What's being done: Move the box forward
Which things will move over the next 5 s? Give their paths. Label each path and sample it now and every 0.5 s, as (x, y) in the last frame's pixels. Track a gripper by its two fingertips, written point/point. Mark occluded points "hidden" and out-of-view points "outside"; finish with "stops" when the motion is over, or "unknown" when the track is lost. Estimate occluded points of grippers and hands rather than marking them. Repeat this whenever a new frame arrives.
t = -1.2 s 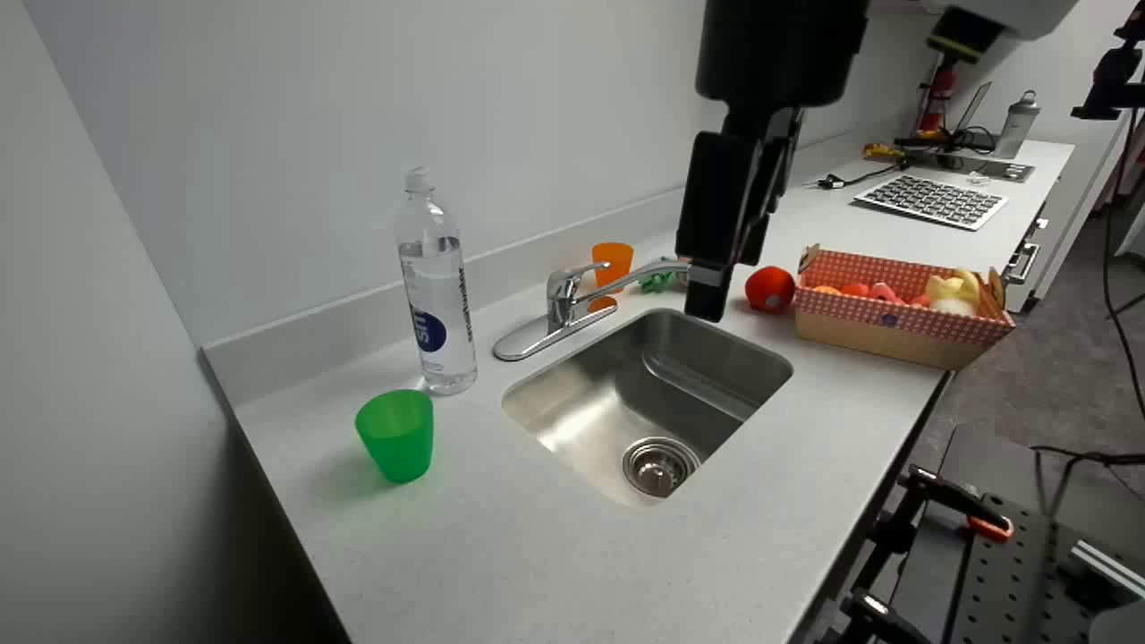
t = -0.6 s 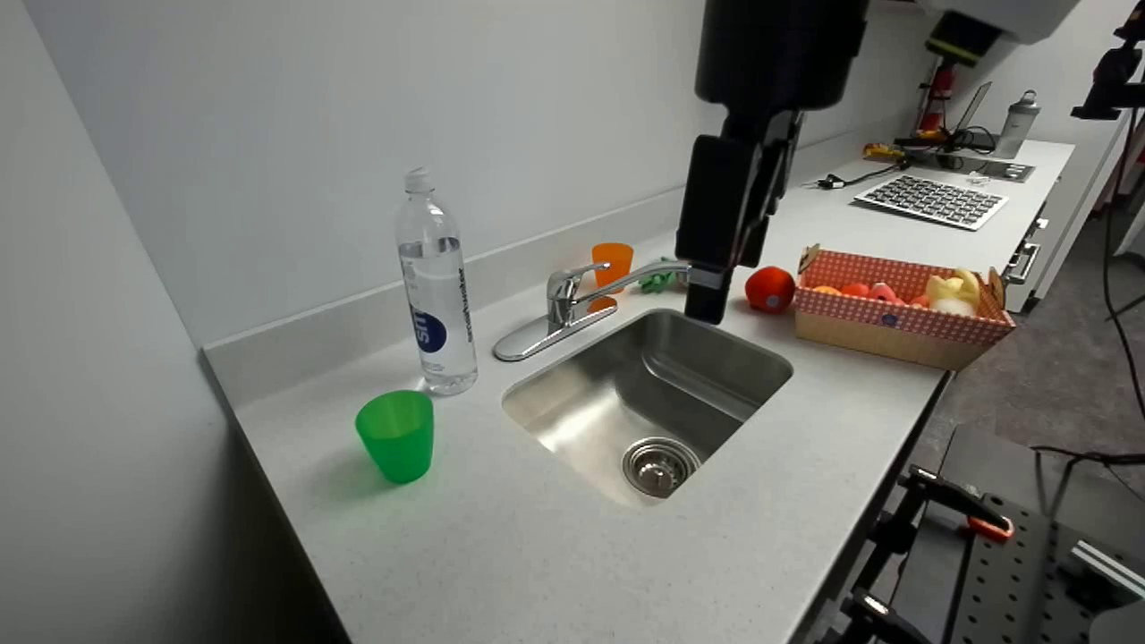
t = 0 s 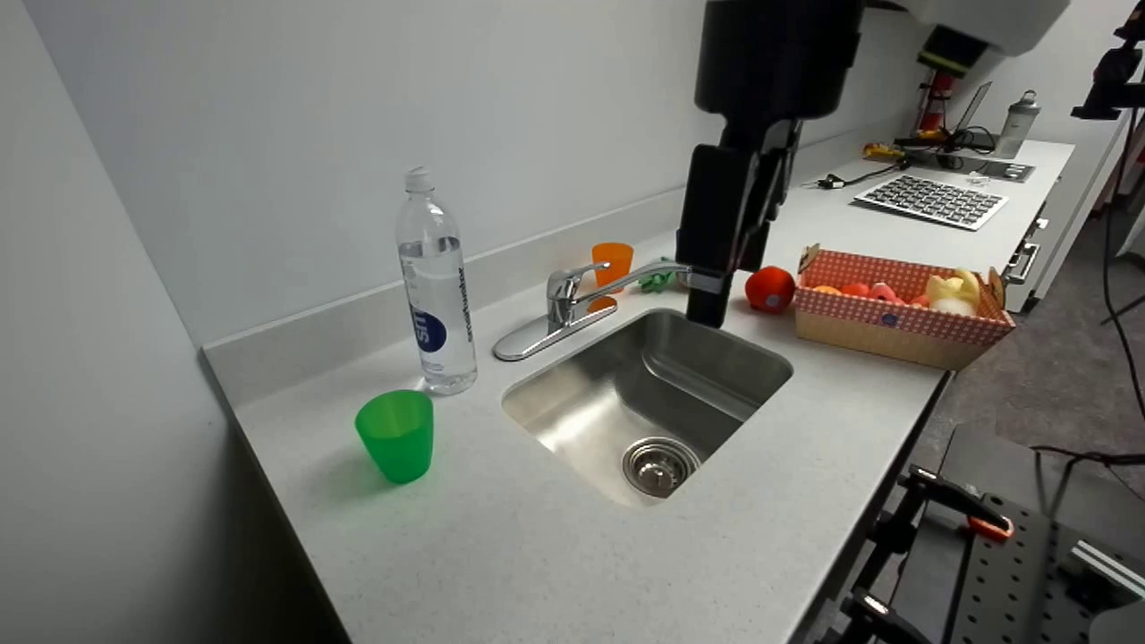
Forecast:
gripper: (743, 265)/(706, 315) (759, 267)/(716, 306) (803, 259)/(753, 288) (829, 239)/(777, 262) (830, 239)/(777, 261) (831, 244)/(778, 266) (842, 250)/(789, 265) (852, 262)/(806, 280) (859, 276)/(818, 298) (852, 291)/(827, 305) (826, 276)/(820, 279)

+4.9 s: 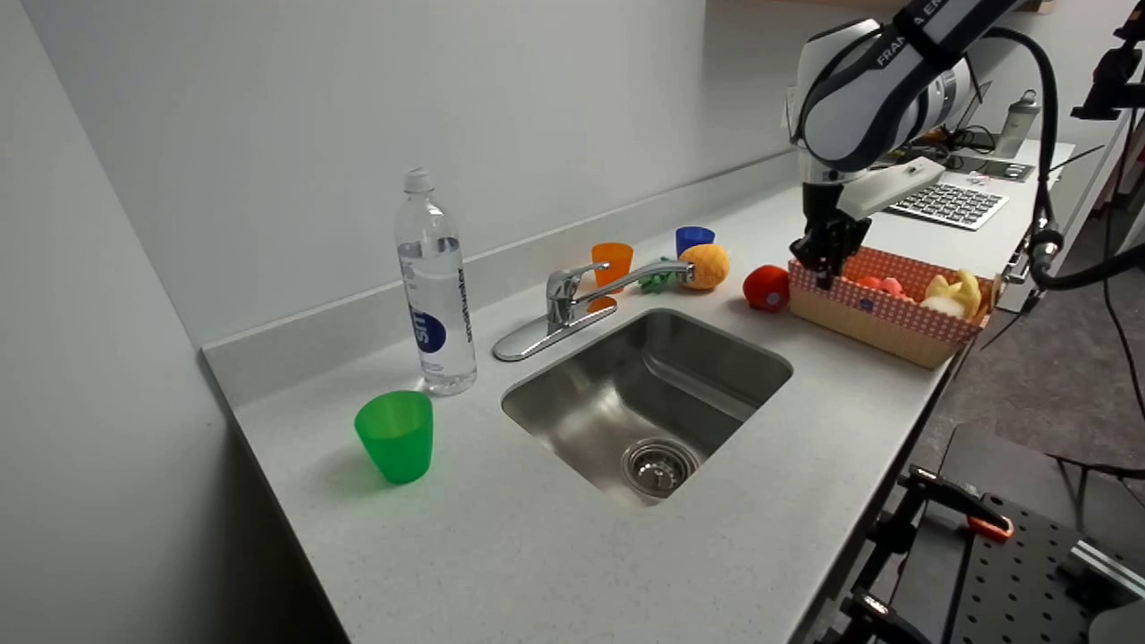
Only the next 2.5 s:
red checkered box of toy food: (889, 306) (875, 297) (830, 279) (795, 270) (784, 267) (784, 267)
red toy tomato: (767, 288) (761, 286) (748, 284) (730, 286) stops
gripper: (833, 283)/(825, 287) (805, 266)/(802, 267) (763, 248)/(759, 249) (728, 231)/(724, 232) (735, 217)/(709, 225) (753, 188)/(711, 201)

